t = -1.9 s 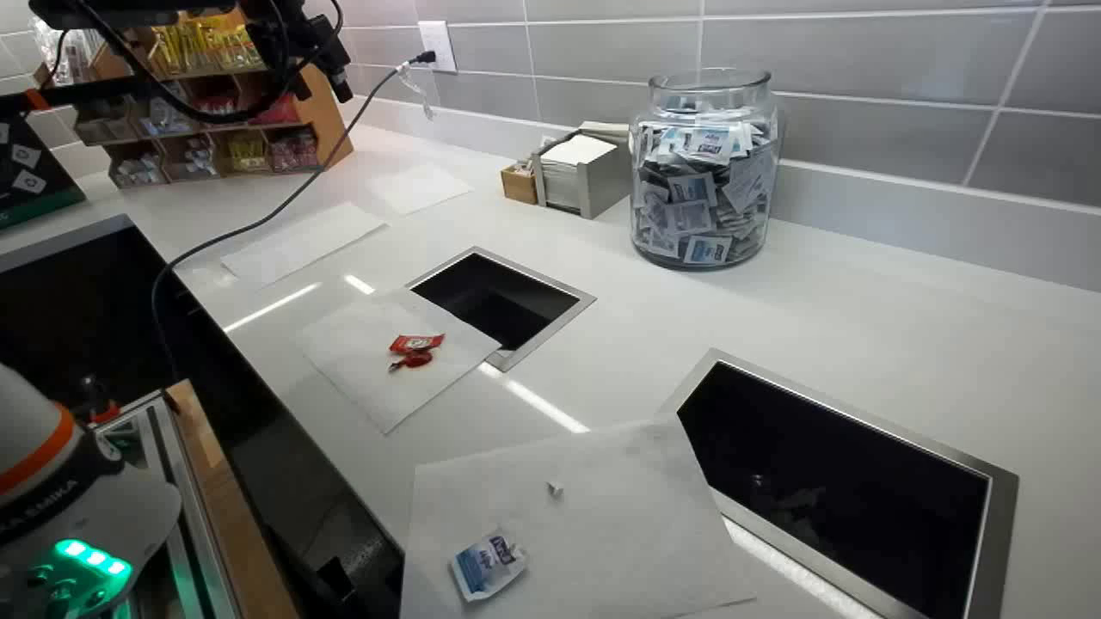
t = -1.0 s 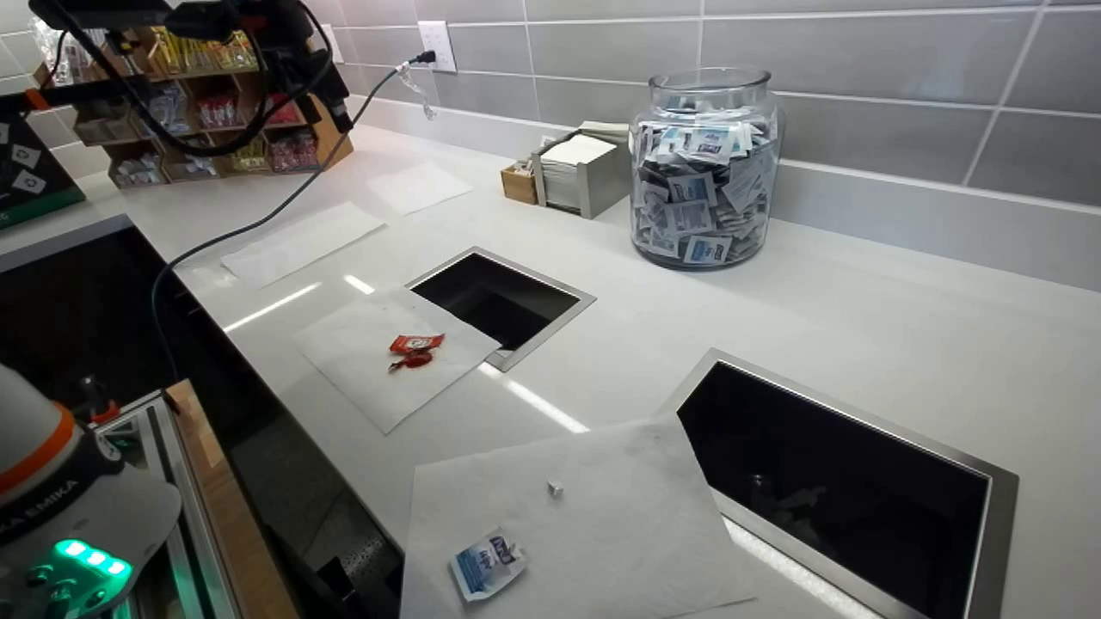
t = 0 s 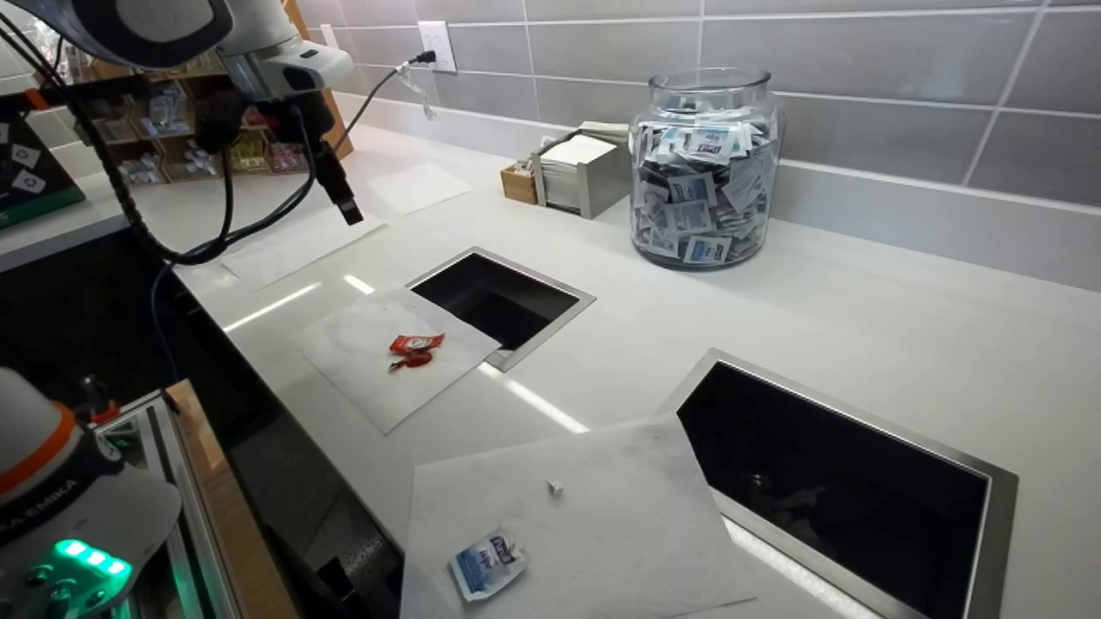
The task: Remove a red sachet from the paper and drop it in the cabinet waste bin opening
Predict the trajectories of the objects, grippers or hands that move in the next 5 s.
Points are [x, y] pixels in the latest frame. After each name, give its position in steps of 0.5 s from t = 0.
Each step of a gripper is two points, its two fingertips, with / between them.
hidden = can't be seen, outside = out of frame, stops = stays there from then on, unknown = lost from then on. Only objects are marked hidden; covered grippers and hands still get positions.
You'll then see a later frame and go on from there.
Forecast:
gripper: [357, 221]/[344, 199] [368, 257]/[372, 221] [366, 302]/[393, 263] [361, 327]/[393, 289] [360, 346]/[393, 308] [362, 359]/[392, 323] [381, 360]/[409, 321] [395, 360]/[417, 324] stops

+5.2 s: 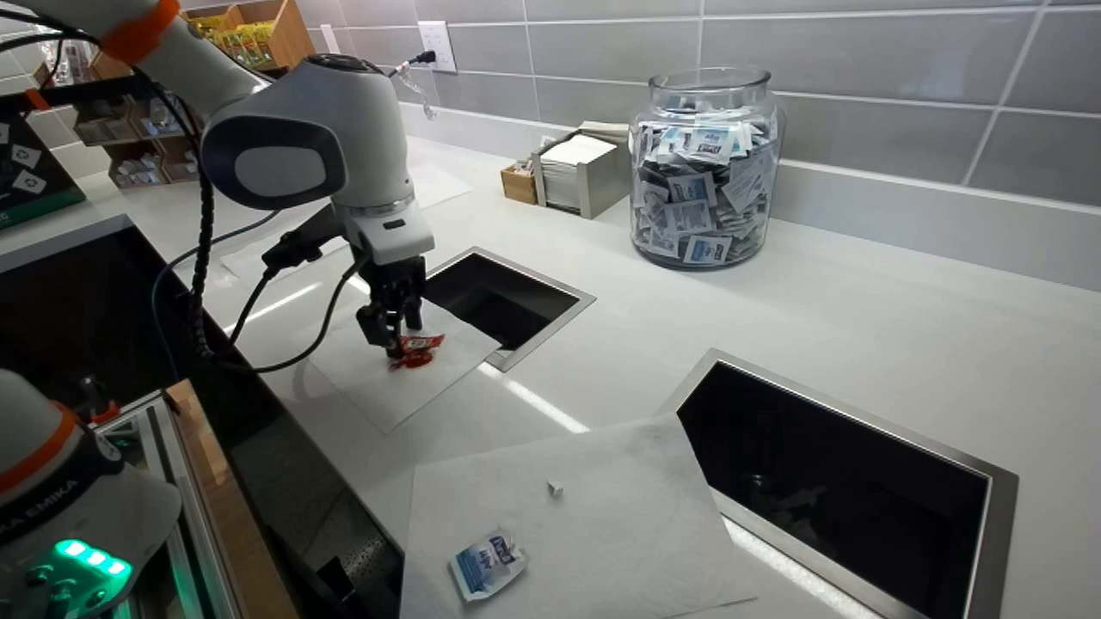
red ketchup sachet: [416, 344] [419, 344] [421, 342] [419, 340] [417, 339] [416, 337] [420, 336] [425, 336] [423, 333] [417, 329] [421, 308]
gripper: [398, 356]/[414, 329] [399, 354]/[415, 329] [401, 352]/[415, 329] [406, 346]/[414, 331] [404, 347]/[415, 329] [406, 344]/[414, 331] [405, 346]/[416, 327] [408, 340]/[415, 328] [411, 335]/[413, 332] [412, 333]/[412, 332] [416, 309]/[417, 308]

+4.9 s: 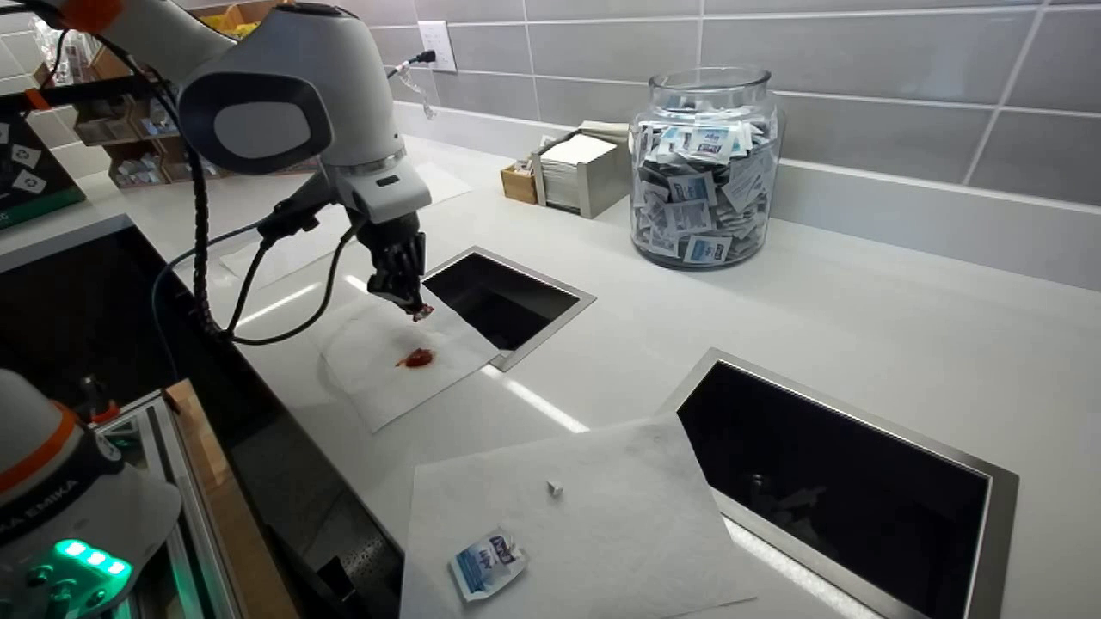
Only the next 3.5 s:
red ketchup sachet: [420, 311] [430, 284] [441, 269] [449, 262] [457, 255] hidden hidden hidden
gripper: [416, 313]/[416, 312] [426, 285]/[427, 284] [443, 259]/[443, 259] [457, 253]/[457, 253] [457, 260]/[457, 260] [459, 264]/[457, 262] [460, 264]/[459, 261] [461, 261]/[451, 247]

